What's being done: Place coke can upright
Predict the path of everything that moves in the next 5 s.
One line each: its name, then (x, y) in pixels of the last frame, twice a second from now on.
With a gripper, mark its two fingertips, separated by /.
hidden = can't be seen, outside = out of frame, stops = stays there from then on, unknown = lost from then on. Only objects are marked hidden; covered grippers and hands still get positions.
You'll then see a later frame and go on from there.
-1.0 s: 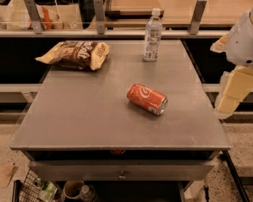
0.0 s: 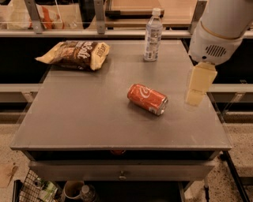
red coke can: (147, 99) (147, 99) (147, 99) (147, 99) (147, 99) (147, 99) (147, 99) (147, 99) (147, 99) (142, 87) (141, 80)
robot gripper: (191, 108)/(192, 52) (169, 105)/(175, 52) (155, 103)/(164, 54) (145, 106)/(160, 59) (135, 109)/(155, 64) (132, 113)/(155, 72) (132, 115)/(154, 80) (135, 115)/(153, 88) (139, 110)/(150, 93) (134, 98)/(144, 81) (133, 89)/(141, 73)

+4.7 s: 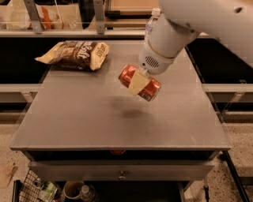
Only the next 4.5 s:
red coke can: (140, 83) (142, 78) (146, 78) (151, 82) (153, 89) (152, 89) (152, 90) (151, 93) (151, 96) (152, 98)
robot gripper: (132, 94)/(142, 77) (133, 87)/(140, 72) (137, 87)/(144, 71) (141, 90)/(148, 75) (143, 96)/(149, 81) (142, 96)/(150, 82) (140, 96)/(151, 82) (140, 99)/(151, 85) (140, 102)/(151, 88) (140, 105)/(153, 90)

